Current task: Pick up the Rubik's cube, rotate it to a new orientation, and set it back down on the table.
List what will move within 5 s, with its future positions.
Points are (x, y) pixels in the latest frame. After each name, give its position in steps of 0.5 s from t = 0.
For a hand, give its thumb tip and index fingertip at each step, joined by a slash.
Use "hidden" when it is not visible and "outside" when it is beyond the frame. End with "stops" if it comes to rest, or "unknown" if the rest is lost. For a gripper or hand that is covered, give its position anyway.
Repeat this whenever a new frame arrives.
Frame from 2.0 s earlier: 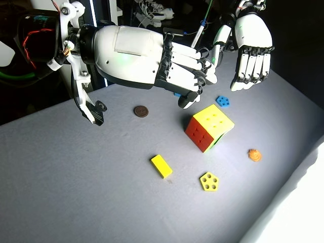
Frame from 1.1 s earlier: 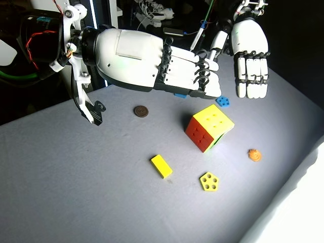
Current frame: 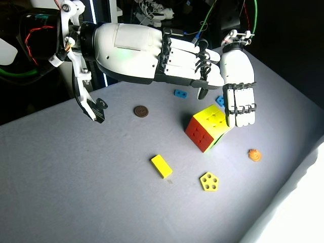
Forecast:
Rubik's cube: (209, 128) (209, 128) (209, 128) (209, 128) (209, 128) (209, 128) (209, 128) (208, 127) (205, 120) (202, 111) (201, 109)
left robot hand: (175, 58)/(220, 58) (175, 57)/(220, 56) (174, 59)/(218, 59) (174, 59)/(217, 59) (174, 59)/(217, 60) (173, 60)/(215, 61) (173, 60)/(215, 60) (173, 60)/(214, 60) (169, 66)/(212, 69) (166, 66)/(207, 75) (167, 62)/(208, 69)
right robot hand: (200, 99)/(231, 126) (198, 105)/(232, 134) (200, 110)/(232, 139) (196, 116)/(230, 143) (196, 117)/(231, 145) (197, 117)/(233, 145) (197, 117)/(233, 145) (195, 115)/(226, 140) (195, 105)/(221, 135) (193, 94)/(218, 127) (192, 91)/(217, 125)

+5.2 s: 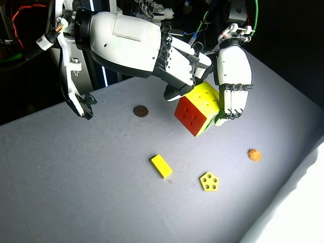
left robot hand: (168, 60)/(209, 66) (166, 67)/(202, 74) (163, 75)/(196, 83) (160, 82)/(189, 91) (158, 86)/(185, 93) (159, 88)/(182, 95) (161, 94)/(182, 99) (162, 98)/(183, 101) (163, 100)/(183, 104) (163, 102)/(183, 107) (164, 103)/(184, 107)

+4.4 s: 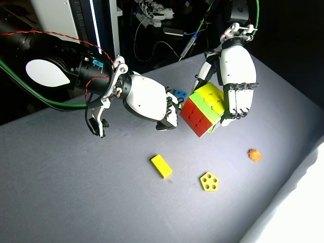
Rubik's cube: (205, 109) (205, 110) (205, 110) (206, 110) (204, 109) (198, 109) (191, 111) (187, 113) (187, 114) stops
left robot hand: (163, 102)/(183, 107) (164, 103)/(184, 107) (165, 104)/(185, 108) (166, 105)/(186, 109) (158, 104)/(180, 110) (144, 100)/(171, 109) (139, 99)/(169, 110) (137, 98)/(169, 110) (138, 98)/(169, 109) (137, 98)/(169, 110) (136, 99)/(164, 110)
right robot hand: (193, 94)/(223, 125) (193, 94)/(223, 125) (193, 94)/(224, 125) (194, 95)/(224, 125) (191, 93)/(221, 125) (187, 92)/(213, 125) (181, 94)/(204, 127) (177, 96)/(198, 128) (177, 97)/(201, 132) (172, 97)/(204, 134) (172, 94)/(204, 129)

